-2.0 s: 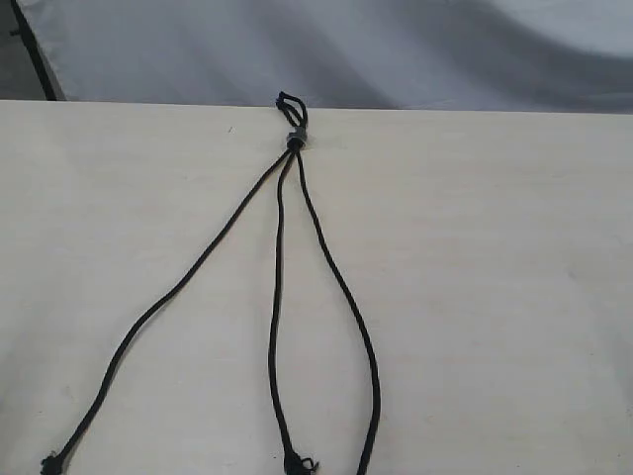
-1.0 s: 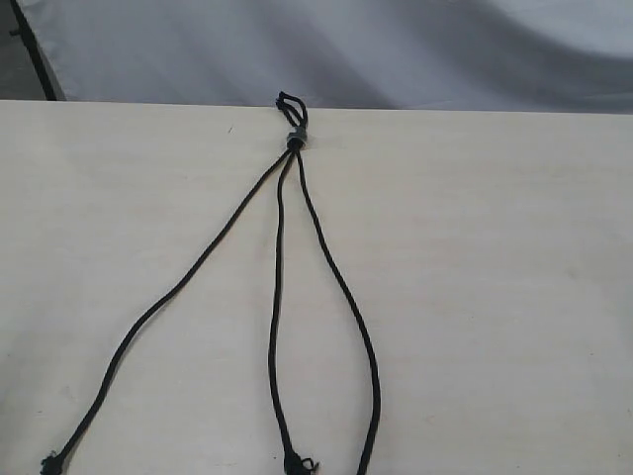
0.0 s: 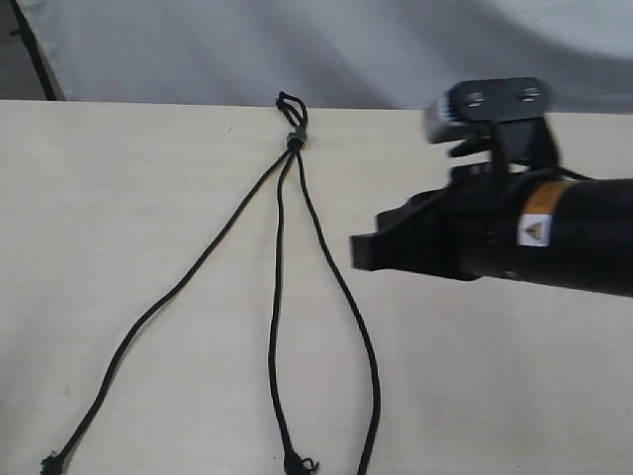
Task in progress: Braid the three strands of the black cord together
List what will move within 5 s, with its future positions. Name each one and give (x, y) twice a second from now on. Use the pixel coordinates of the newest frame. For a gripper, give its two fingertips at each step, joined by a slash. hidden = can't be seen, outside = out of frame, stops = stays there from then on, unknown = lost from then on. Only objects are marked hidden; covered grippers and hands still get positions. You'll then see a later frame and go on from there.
black three-strand cord: (275, 292) (275, 292) (275, 292) (274, 277) (285, 277) (296, 277) (306, 277) (309, 277) (309, 272) (316, 270) (325, 269)
robot's right gripper: (390, 226)/(393, 225) (252, 354)/(291, 330) (263, 401)/(299, 373) (334, 283)/(335, 281) (426, 280)/(428, 278) (438, 265)/(440, 264) (492, 294)/(494, 293) (495, 296)/(497, 295) (497, 270)/(499, 270) (545, 220)/(547, 220) (544, 283)/(546, 283)

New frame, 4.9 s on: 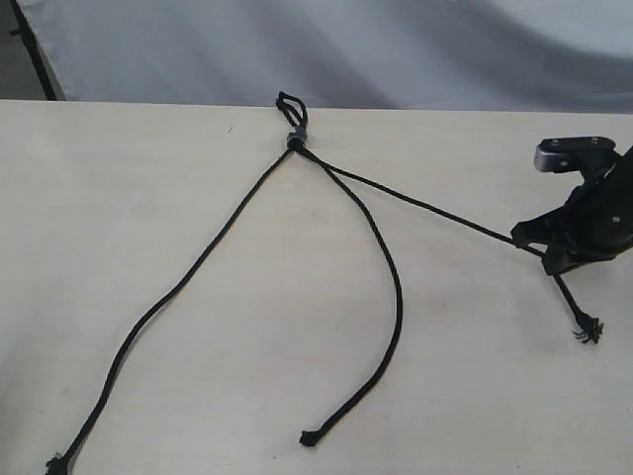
black three-strand cord: (324, 269) (326, 270) (327, 271) (328, 272) (328, 272) (328, 272) (328, 272) (328, 272) (327, 272) (312, 268) (275, 263)
robot's left gripper: outside outside outside outside outside outside (336, 184)/(336, 184) (333, 339)/(333, 339) (354, 365)/(388, 401) (312, 328)/(314, 330) (97, 309)/(99, 311)
robot's right gripper: (547, 271)/(549, 271) (529, 293)/(547, 292) (451, 257)/(497, 240) (384, 258)/(426, 230) (378, 205)/(417, 170) (549, 45)/(551, 44) (592, 9)/(592, 8) (591, 11)/(592, 10) (578, 27)/(579, 27) stops

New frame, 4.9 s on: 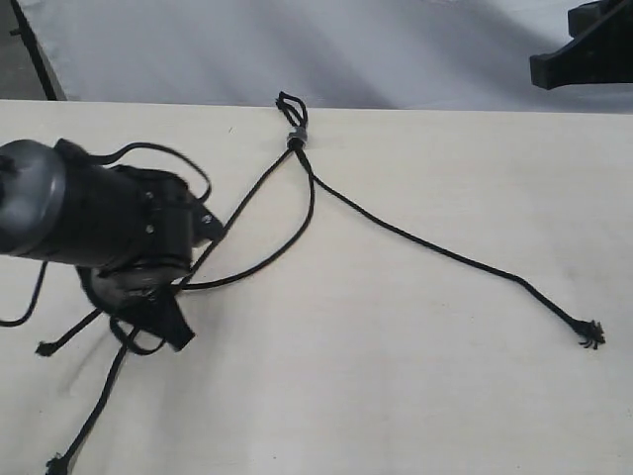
black three-strand cord: (276, 263) (269, 264) (297, 276) (291, 283) (285, 290) (280, 295) (280, 297) (280, 297) (280, 297) (279, 282) (279, 262)
robot's left gripper: (120, 290)/(122, 292) (89, 342)/(91, 344) (157, 404)/(159, 406) (191, 413)/(192, 415) (148, 427)/(161, 442) (79, 347)/(132, 391) (27, 288)/(27, 288) outside outside outside outside
robot's right gripper: (575, 25)/(576, 25) (575, 23)/(576, 23) (577, 17)/(578, 17) (577, 17)/(578, 17) (577, 13)/(578, 13) (523, 45)/(524, 45) (357, 157)/(358, 156) (222, 340)/(243, 317) (247, 424)/(278, 393) (293, 361)/(295, 358) (411, 220)/(412, 218)

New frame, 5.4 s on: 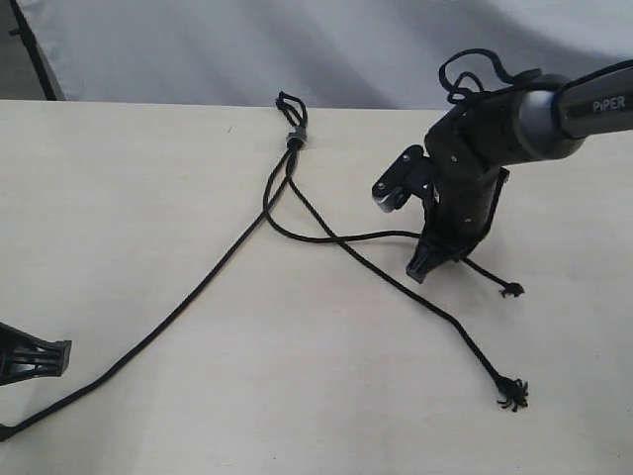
black three-strand cord: (288, 263) (249, 295) (261, 289) (273, 282) (274, 269) (277, 262) (290, 264) (324, 271) stops
robot's left gripper: outside outside outside outside outside outside (9, 322)/(9, 323) (28, 325)/(28, 325) (269, 250)/(295, 263) (371, 299)/(408, 325) (408, 323)/(445, 347)
robot's right gripper: (452, 258)/(453, 256) (348, 389)/(349, 387) (387, 273)/(389, 271) (442, 292)/(443, 291) (433, 264)/(435, 263) (476, 142)/(479, 141) (486, 227)/(488, 227) (508, 253)/(562, 245) (554, 70)/(626, 63) outside outside

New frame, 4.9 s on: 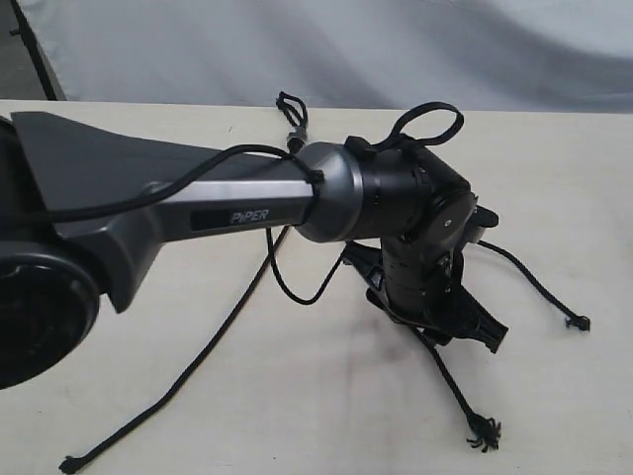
black three-strand cord: (324, 271) (322, 273) (302, 267) (283, 253) (268, 260) (251, 268) (242, 271) stops
robot's left gripper: (406, 320)/(444, 344) (410, 329)/(447, 353) (375, 361)/(377, 364) (229, 207)/(231, 209) (134, 239)/(136, 241) (104, 276)/(106, 278) (101, 291)/(103, 293) (99, 306)/(101, 307) (100, 298)/(118, 310) (81, 248)/(134, 277) outside
robot's right gripper: outside outside outside outside outside outside outside outside outside outside (335, 164)/(397, 143)

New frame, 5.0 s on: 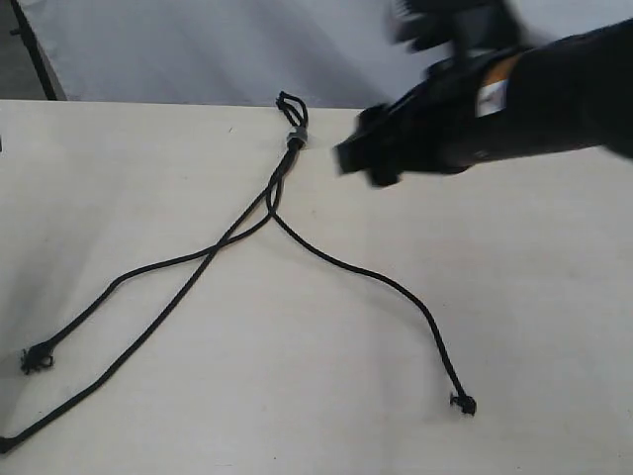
black three-strand cord: (239, 274) (239, 274) (241, 275) (254, 277) (279, 272) (300, 264) (275, 274) (263, 280) (275, 277) stops
robot's left gripper: outside outside/(8, 172) outside/(8, 171) outside/(8, 171) outside/(8, 170) outside/(9, 169) outside/(10, 167) outside/(10, 169) outside/(56, 203) (105, 251)/(158, 272) (151, 273)/(154, 275)
robot's right gripper: (335, 164)/(397, 143) (132, 312)/(187, 274) (124, 337)/(178, 303) (189, 335)/(229, 300) (263, 279)/(265, 278) (315, 212)/(315, 210) (270, 277)/(271, 276) (306, 238)/(306, 237) (324, 247)/(325, 246) stops

